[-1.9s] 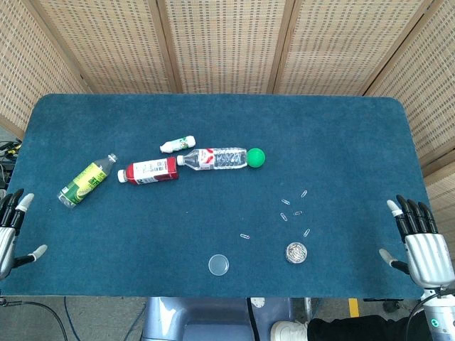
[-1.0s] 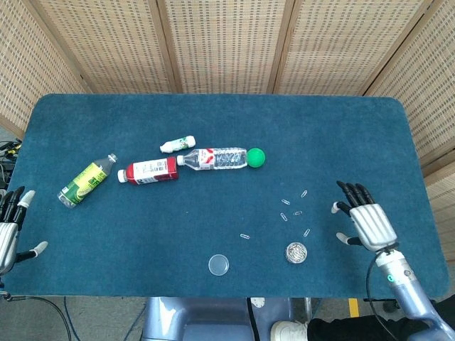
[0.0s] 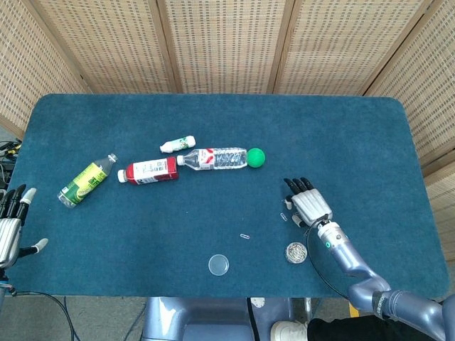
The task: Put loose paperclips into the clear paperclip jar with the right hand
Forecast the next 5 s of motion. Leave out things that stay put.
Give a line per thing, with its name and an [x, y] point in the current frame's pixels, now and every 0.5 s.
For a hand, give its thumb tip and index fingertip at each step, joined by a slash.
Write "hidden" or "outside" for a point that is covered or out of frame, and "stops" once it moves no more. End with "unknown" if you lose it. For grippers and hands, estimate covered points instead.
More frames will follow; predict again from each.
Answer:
silver paperclip: [298, 213] [298, 213] [298, 213] [296, 213] [295, 212] [291, 241] [290, 249] [292, 251] stops
right robot hand: [294, 217]/[289, 209] [296, 216]/[293, 210] [298, 216]/[296, 211] [296, 215]/[296, 212] [295, 214]/[294, 211] [291, 243]/[290, 240] [290, 250]/[290, 248] [292, 253]/[290, 249] [295, 250]/[289, 244] [304, 237]/[298, 229] [305, 235]/[300, 228]

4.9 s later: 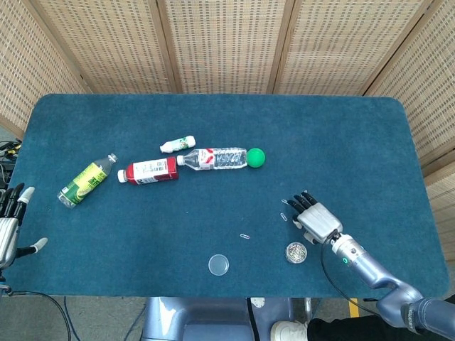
silver paperclip: [306, 232] hidden [307, 232] [311, 230] [311, 230] [311, 230] [311, 230] [309, 229] [304, 224] [303, 222] [296, 238]
right robot hand: [305, 234]/[300, 228] [304, 236]/[299, 229] [305, 233]/[300, 228] [309, 231]/[305, 224] [314, 232]/[309, 225] [314, 232]/[310, 227] [314, 232]/[313, 229] [311, 229]/[310, 227] [306, 225]/[304, 222] [304, 223]/[303, 221] [297, 240]/[296, 237]

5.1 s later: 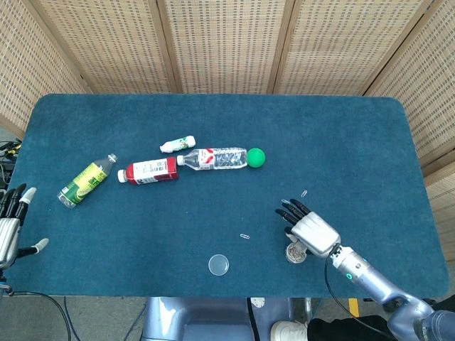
silver paperclip: [294, 242] [290, 250] [292, 251] stops
right robot hand: [296, 244]/[294, 241] [290, 251]/[289, 249] [291, 250]/[290, 247] [294, 245]/[289, 238] [294, 223]/[290, 212] [286, 214]/[285, 203] [282, 206]/[282, 199] [281, 204]/[282, 198] [284, 203]/[285, 198] stops

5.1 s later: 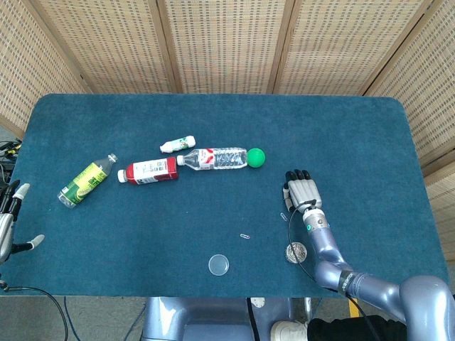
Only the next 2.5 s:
silver paperclip: [287, 200] [288, 200] [290, 239] [291, 250] stops
right robot hand: [287, 200]/[287, 198] [289, 200]/[288, 198] [291, 240]/[289, 237] [291, 251]/[291, 249] stops

